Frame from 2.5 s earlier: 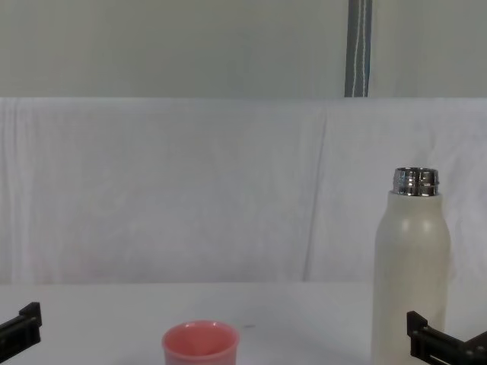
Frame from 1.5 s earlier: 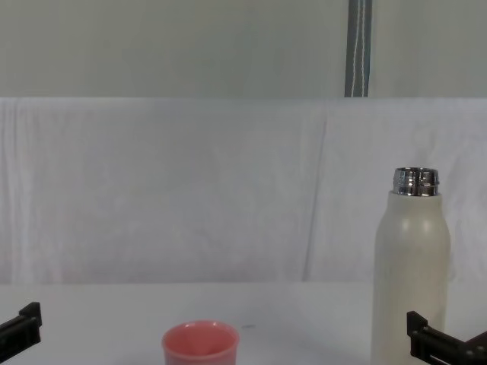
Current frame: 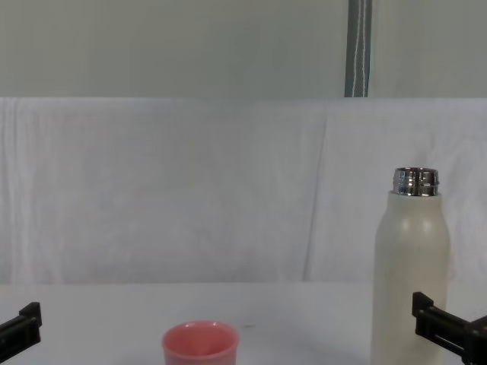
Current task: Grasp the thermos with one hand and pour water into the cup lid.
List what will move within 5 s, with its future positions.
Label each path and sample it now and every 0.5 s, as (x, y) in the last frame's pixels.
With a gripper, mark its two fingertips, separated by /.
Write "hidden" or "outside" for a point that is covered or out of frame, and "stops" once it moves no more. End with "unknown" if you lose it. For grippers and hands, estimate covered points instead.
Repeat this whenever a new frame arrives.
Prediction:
robot's right gripper: (415, 292)/outside (404, 290)/(478, 286) (394, 294)/(465, 289) (383, 294)/(452, 290) (379, 288)/(446, 283) (373, 282)/(438, 277) (376, 280)/(440, 275) (370, 277)/(433, 272) (364, 272)/(426, 267) stops

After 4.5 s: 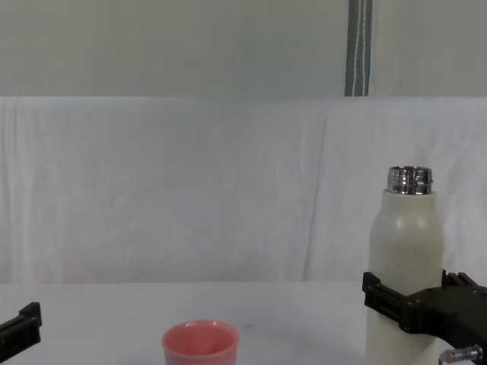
cream thermos bottle: (406, 276) (406, 276) (380, 250) (361, 232) (339, 239) (314, 254) (301, 270) (295, 280) (300, 282) (305, 282) (309, 277)
robot's right gripper: (365, 272)/(425, 268) (365, 272)/(424, 266) (341, 242)/(399, 226) (320, 237)/(374, 202) (298, 256)/(344, 204) (283, 279)/(320, 217) (280, 297)/(311, 230) (273, 310)/(297, 240) (280, 312)/(303, 244) (284, 312)/(303, 244) (290, 305)/(306, 239)

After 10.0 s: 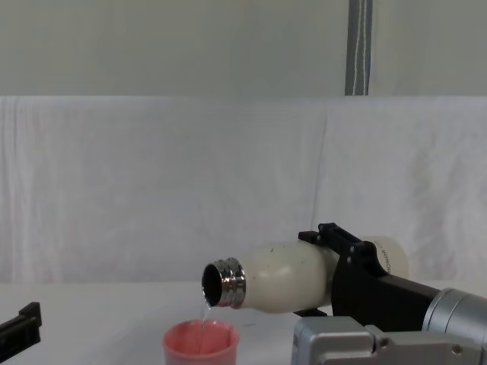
cream thermos bottle: (307, 275) (310, 265) (324, 242) (350, 225) (375, 228) (393, 246) (411, 264) (411, 270) (411, 276) (409, 277) (408, 279)
robot's right gripper: (291, 303)/(300, 236) (291, 298)/(303, 231) (293, 263)/(326, 202) (311, 230)/(362, 191) (337, 227)/(394, 203) (360, 243)/(418, 228) (370, 264)/(429, 254) (371, 273)/(430, 264) (369, 277)/(428, 268) stops

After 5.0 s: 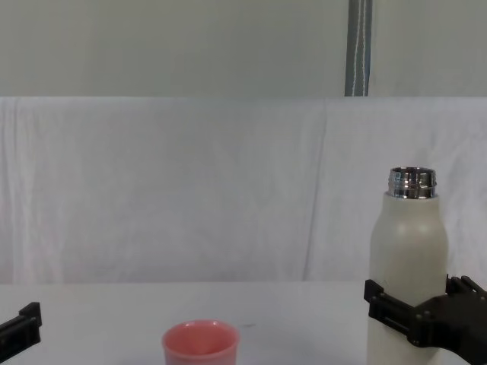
robot's right gripper: (367, 280)/(426, 271) (366, 280)/(427, 271) (365, 279)/(427, 270) (367, 281)/(429, 272) (369, 280)/(431, 272) (372, 283)/(435, 275) (375, 287)/(439, 280) (383, 287)/(448, 280) (390, 293)/(455, 286) (396, 306)/(463, 298) (402, 316)/(471, 308)

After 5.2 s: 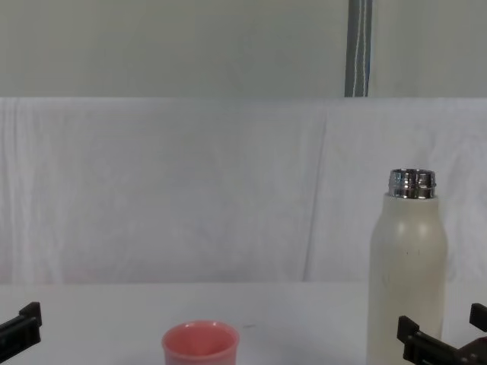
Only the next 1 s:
robot's right gripper: (400, 316)/(469, 308) (390, 325)/(460, 316) (397, 337)/(469, 327)

